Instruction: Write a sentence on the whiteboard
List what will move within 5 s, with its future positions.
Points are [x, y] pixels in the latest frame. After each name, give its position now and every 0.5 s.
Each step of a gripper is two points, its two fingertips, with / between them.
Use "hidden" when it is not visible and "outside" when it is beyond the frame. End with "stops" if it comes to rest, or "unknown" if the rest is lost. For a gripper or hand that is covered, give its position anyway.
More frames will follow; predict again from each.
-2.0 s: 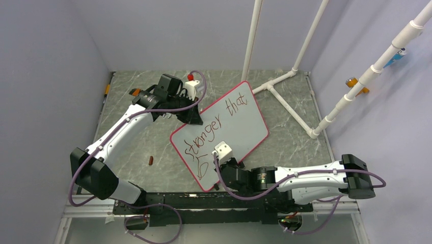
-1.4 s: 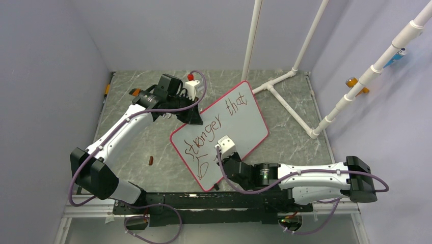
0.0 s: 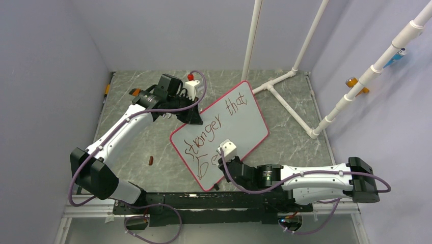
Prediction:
white marker: [221, 163] [227, 148] [228, 141] [225, 147] [226, 154] [227, 162] [226, 162] [223, 153] stops
robot's right gripper: [220, 165]/[221, 163] [224, 148]/[226, 147] [225, 138]/[227, 137] [222, 144]/[223, 143] [225, 153]/[226, 152] [227, 164]/[229, 163] [222, 161]/[224, 160] [220, 151]/[222, 150] [222, 150]/[224, 149] stops

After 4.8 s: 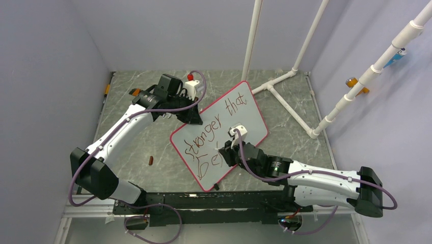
white marker: [222, 151] [228, 148] [232, 147] [233, 146] [232, 148] [232, 151] [233, 147] [231, 145] [235, 143] [241, 139] [240, 138]
robot's right gripper: [220, 149]/[222, 148] [226, 146]/[228, 145] [230, 145]/[232, 144] [231, 145]/[233, 144] [229, 146]/[231, 145] [230, 150]/[232, 149] [233, 147]/[235, 146] [229, 145]/[231, 144] [233, 146]/[235, 145] [240, 138]/[242, 137] [238, 137]/[240, 137]

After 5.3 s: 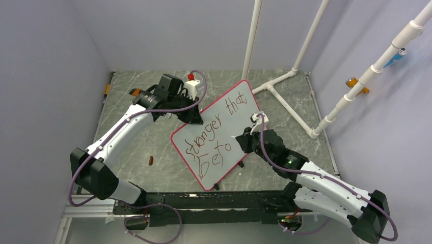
white marker: [239, 138] [237, 137] [239, 140] [239, 141] [239, 143] [239, 142] [241, 136] [246, 130] [245, 137] stops
robot's right gripper: [237, 137]/[239, 136] [235, 136]/[237, 135] [236, 139]/[238, 139] [239, 146]/[241, 146] [239, 146]/[240, 146] [237, 141]/[238, 141] [237, 135]/[239, 135] [244, 127]/[246, 127] [244, 137]/[246, 136] [242, 138]/[244, 137] [245, 135]/[247, 135]

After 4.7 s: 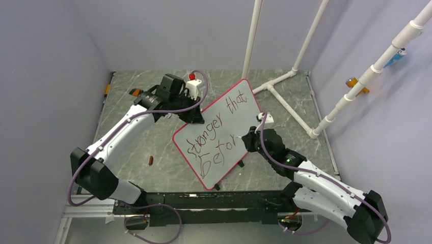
red-framed whiteboard: [221, 133] [221, 133] [221, 133] [221, 133] [221, 133] [221, 133] [221, 133] [219, 132] [214, 133] [208, 137] [206, 138]
white marker: [245, 139] [246, 134] [244, 135] [244, 137] [246, 140] [248, 136] [256, 119] [261, 118] [263, 123] [262, 125] [262, 127]
robot's left gripper: [202, 120]/[202, 121] [202, 120]/[202, 120] [202, 120]/[202, 120] [201, 120]/[202, 120] [202, 120]/[202, 120] [201, 120]/[202, 120] [202, 120]/[202, 120] [202, 120]/[202, 120] [195, 122]/[195, 123] [186, 129]/[187, 130] [188, 129]/[189, 129]
robot's right gripper: [243, 137]/[245, 137] [243, 133]/[245, 133] [241, 134]/[243, 133] [241, 136]/[243, 136] [243, 139]/[245, 139] [246, 136]/[248, 136] [251, 110]/[254, 110] [261, 116]/[264, 116] [261, 121]/[263, 120] [260, 124]/[262, 123] [262, 125]/[264, 124]

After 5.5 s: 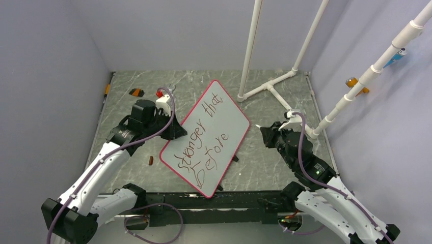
red-framed whiteboard: [205, 138] [204, 142] [205, 145] stops
robot's left gripper: [185, 133]/[186, 133] [182, 137]/[184, 137] [180, 142]/[184, 143] [180, 144]/[185, 145] [178, 145]/[186, 147] [174, 141]/[183, 144] [157, 134]/[167, 135] [138, 141]/[144, 139] [141, 155]/[150, 149] [146, 161]/[152, 156] [149, 160]/[154, 157]

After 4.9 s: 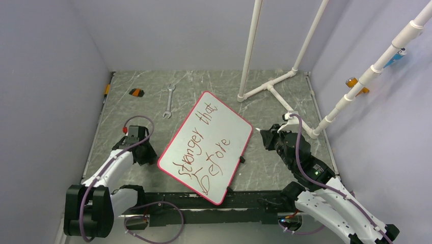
white marker: [263, 131] [263, 132] [260, 132] [255, 131] [250, 128] [245, 127] [240, 125] [234, 125] [228, 126] [224, 125] [221, 125]
red marker cap: [151, 160] [153, 159] [151, 150] [149, 130] [163, 117] [181, 112] [195, 113] [202, 125] [204, 129] stops
robot's left gripper: [149, 160]/[155, 157] [152, 157]/[152, 157] [152, 148]/[152, 148] [147, 124]/[147, 124] [163, 114]/[163, 114] [187, 110]/[187, 110] [199, 112]/[199, 112] [203, 125]/[203, 125] [205, 129]/[205, 129] stops
robot's right gripper: [262, 130]/[264, 130] [262, 130]/[264, 130] [259, 132]/[261, 131] [254, 129]/[255, 128] [248, 127]/[250, 127] [243, 127]/[244, 125] [239, 123]/[240, 122] [233, 125]/[234, 123] [226, 127]/[226, 125] [223, 126]/[224, 124] [220, 124]/[221, 122]

